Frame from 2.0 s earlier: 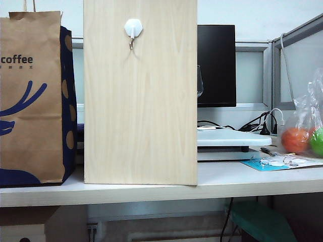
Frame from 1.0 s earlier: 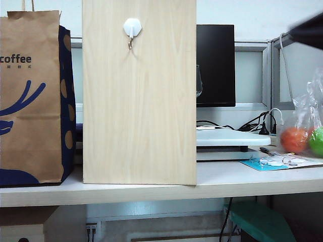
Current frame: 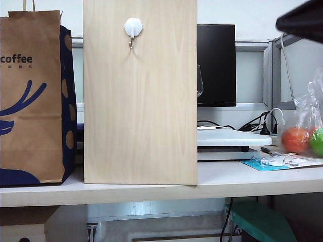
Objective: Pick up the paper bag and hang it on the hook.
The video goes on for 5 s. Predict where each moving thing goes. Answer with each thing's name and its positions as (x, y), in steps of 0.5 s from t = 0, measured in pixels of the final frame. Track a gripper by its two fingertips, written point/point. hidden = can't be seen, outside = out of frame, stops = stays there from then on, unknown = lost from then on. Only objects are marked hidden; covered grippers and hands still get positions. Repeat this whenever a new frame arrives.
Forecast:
brown paper coffee bag: (31, 99) (31, 93) (30, 82) (11, 94) (18, 110) (32, 120) (103, 141) (117, 158) (102, 166) (109, 173) (119, 176)
robot's left gripper: outside outside outside outside outside outside outside (129, 20)/(130, 19) (128, 46)/(129, 45) (132, 60)/(133, 60) (130, 74)/(141, 67)
robot's right gripper: (292, 13)/(292, 13) (297, 16)/(297, 16) (299, 12)/(299, 12) (299, 14)/(299, 14) (299, 16)/(299, 16) (299, 18)/(299, 18) (300, 20)/(300, 20) (300, 19)/(300, 19) (300, 19)/(300, 19) (300, 19)/(300, 19) (300, 15)/(300, 15)

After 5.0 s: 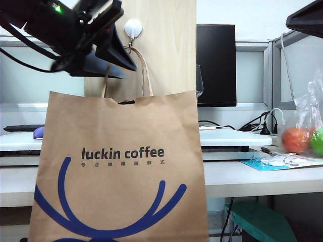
brown paper coffee bag: (120, 176) (117, 174) (109, 176) stops
robot's left gripper: (131, 74)/(142, 67) (127, 58)/(137, 47) (112, 51)/(123, 43) outside outside outside outside outside outside outside outside
robot's right gripper: (300, 15)/(300, 15) (300, 15)/(300, 15) (300, 15)/(300, 15) (300, 14)/(300, 14) (299, 22)/(299, 22) (299, 21)/(299, 21) (299, 22)/(299, 22) (299, 26)/(299, 26) stops

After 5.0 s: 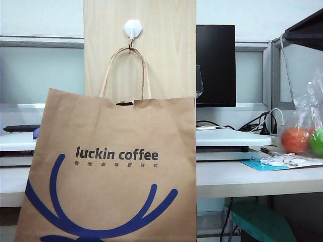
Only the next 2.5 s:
robot's right gripper: (298, 28)/(298, 28) (299, 33)/(299, 33) outside outside stops

